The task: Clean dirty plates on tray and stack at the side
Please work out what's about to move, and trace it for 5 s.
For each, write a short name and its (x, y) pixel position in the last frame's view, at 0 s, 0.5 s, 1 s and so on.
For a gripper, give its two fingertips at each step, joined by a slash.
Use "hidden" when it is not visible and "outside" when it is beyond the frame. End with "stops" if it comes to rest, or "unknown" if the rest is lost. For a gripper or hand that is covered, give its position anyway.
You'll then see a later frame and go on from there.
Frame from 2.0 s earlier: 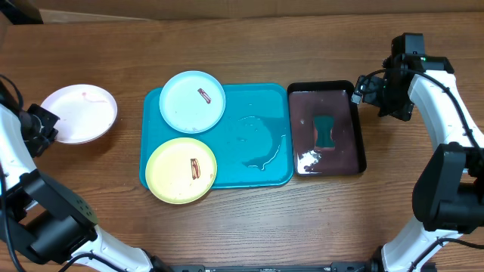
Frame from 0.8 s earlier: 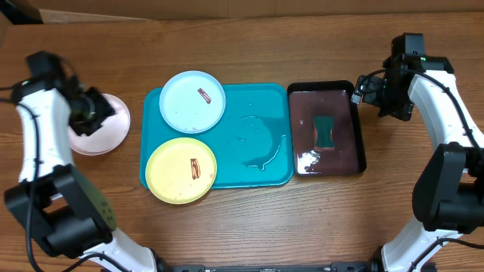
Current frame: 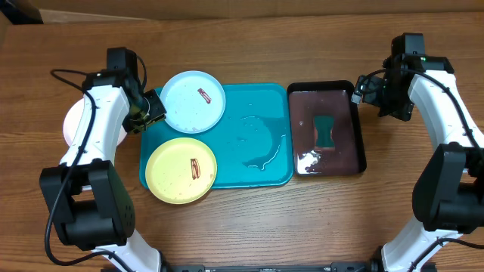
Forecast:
light blue plate: (192, 102) (192, 102) (192, 102) (192, 102) (199, 107) (212, 112) (227, 114) stops
yellow plate: (181, 171) (181, 171) (181, 171) (181, 171) (177, 182) (174, 192) (174, 197) stops
robot's left gripper: (149, 124)/(161, 118) (163, 122)/(174, 116) (164, 125)/(173, 120) (166, 130)/(174, 125) (170, 127)/(171, 127) (180, 110)/(180, 110) (201, 122)/(201, 122) (198, 124)/(213, 119) (200, 123)/(207, 121) (201, 121)/(210, 119) (194, 122)/(200, 119)

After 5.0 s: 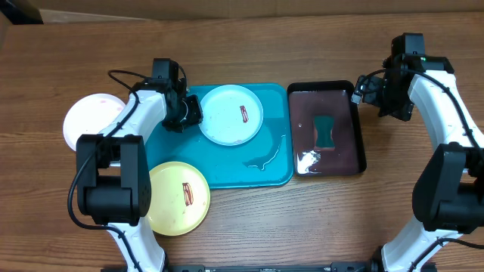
robot's right gripper: (354, 101)/(388, 112) (354, 101)/(388, 112) (346, 103)/(374, 114) (317, 139)/(340, 141) (324, 149)/(326, 149) (317, 136)/(332, 136) (310, 132)/(336, 133) (313, 133)/(336, 133) (319, 140)/(333, 140) (317, 140)/(331, 140) (315, 139)/(329, 139)

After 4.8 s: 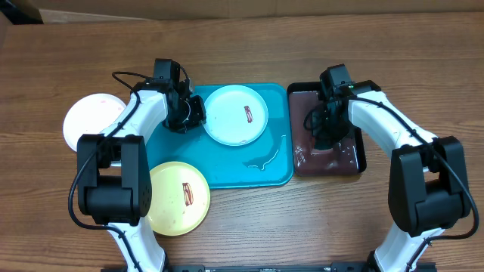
green sponge: (324, 136) (324, 136) (323, 137) (325, 136) (329, 132) (331, 130) (332, 131) (328, 137) (325, 100) (274, 94) (259, 110)
robot's right gripper: (319, 137)/(324, 137) (315, 137)/(328, 138) (315, 139)/(327, 139) (321, 141)/(322, 141) (329, 130)/(329, 130) (329, 130)/(330, 130) (330, 134)/(330, 134) (325, 135)/(325, 135) (326, 105)/(326, 105) (266, 80)/(266, 80) (262, 100)/(262, 100)

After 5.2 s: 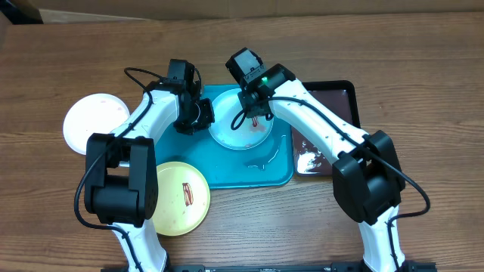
green sponge: (258, 117) (257, 119) (257, 121) (254, 112) (251, 104) (307, 112) (329, 110) (331, 113) (331, 124) stops
robot's right gripper: (263, 102)/(263, 102) (263, 113)/(263, 113) (260, 117)/(260, 117) (245, 126)/(245, 126) (249, 107)/(250, 107) (308, 113)/(308, 113) (329, 111)/(329, 111) (334, 111)/(334, 111) (325, 125)/(341, 125) (336, 95)/(365, 97) (414, 87)/(449, 105)

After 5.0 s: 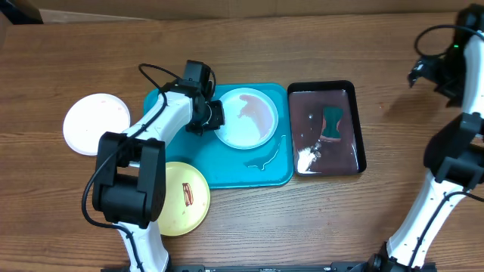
light blue plate: (246, 119) (250, 117) (250, 94) (256, 75) (295, 93) (325, 92) (329, 90) (332, 89) (292, 86) (216, 83) (148, 93)
robot's left gripper: (212, 124)/(217, 123) (216, 127)/(217, 127) (198, 104)/(198, 104) (220, 75)/(220, 75) (263, 82)/(263, 82) (297, 82)/(297, 82) (312, 78)/(312, 78) (314, 76)/(314, 76) (280, 87)/(280, 87) (184, 91)/(185, 91) (106, 113)/(106, 112)
robot's right gripper: (411, 88)/(446, 105) (439, 72)/(472, 93) stops

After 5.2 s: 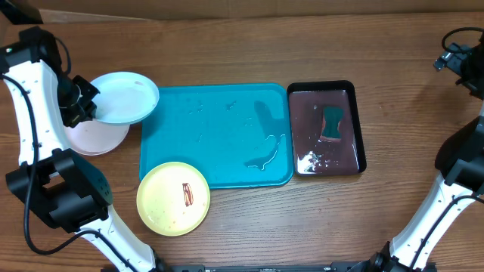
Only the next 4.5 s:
light blue plate: (122, 98) (110, 108) (99, 117) (97, 124) stops
robot's left gripper: (93, 118)/(93, 118) (78, 127)/(78, 127) (73, 138)/(73, 138) (67, 138)/(75, 129) (72, 160)/(100, 132) (114, 188)/(132, 171) (128, 206)/(138, 197) (141, 199)/(155, 189) (134, 192)/(147, 184) (136, 194)/(145, 189)

